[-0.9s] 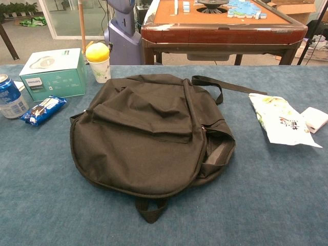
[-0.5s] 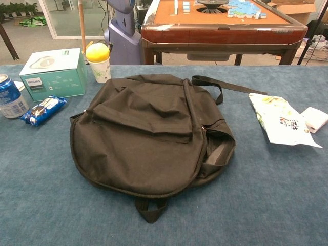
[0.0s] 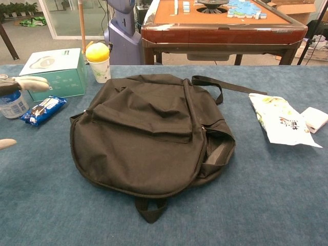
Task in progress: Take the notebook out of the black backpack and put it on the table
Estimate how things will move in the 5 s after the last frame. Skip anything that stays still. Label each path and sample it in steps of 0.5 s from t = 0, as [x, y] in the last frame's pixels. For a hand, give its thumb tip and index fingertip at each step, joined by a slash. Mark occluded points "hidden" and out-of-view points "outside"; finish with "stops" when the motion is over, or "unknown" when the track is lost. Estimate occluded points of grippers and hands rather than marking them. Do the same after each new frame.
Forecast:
black backpack: [151, 135] [151, 135] [152, 135] [153, 133] [152, 134] [153, 123] [153, 118] [152, 115] [151, 114] [150, 113] [149, 112]
left robot hand: [16, 142]/[49, 88] [63, 155]/[100, 114] [88, 159]/[121, 129] [106, 147]/[115, 136] [120, 105]/[128, 94] [122, 73]/[126, 66] [121, 65]/[126, 59] [120, 61]/[125, 55] [116, 61]/[122, 54] [114, 60]/[119, 54] [112, 60]/[117, 54]
right robot hand: outside outside outside outside outside outside [261, 163]/[210, 128] [236, 167]/[189, 129] [208, 167]/[167, 129] [191, 167]/[154, 129] [178, 165]/[145, 131]

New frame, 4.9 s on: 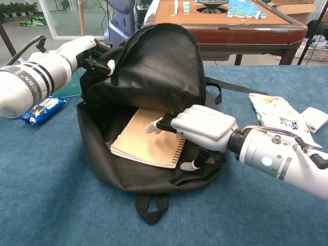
black backpack: [149, 112] [146, 111] [145, 110] [144, 109] [144, 110] [145, 116] [146, 127] [146, 134] stops
tan spiral notebook: [153, 135] [149, 131] [146, 128] [147, 124] [151, 117] [198, 79] [264, 55] [286, 71] [265, 84] [238, 89] [226, 96]
left robot hand: [113, 60]/[118, 54] [110, 60]/[115, 54] [108, 60]/[113, 54] [106, 59]/[111, 53] [105, 60]/[110, 54] [107, 68]/[112, 61] [113, 85]/[117, 67] [103, 91]/[108, 62] [91, 88]/[96, 55] [77, 83]/[80, 49] [39, 77]/[41, 40]
right robot hand: [180, 167]/[146, 131] [169, 158]/[143, 131] [161, 148]/[146, 134] [161, 135]/[157, 133] [173, 112]/[167, 109] [244, 41]/[234, 37] outside [327, 47]/[311, 39] [294, 53]/[276, 28] [270, 49]/[259, 11] [284, 36]/[287, 0]

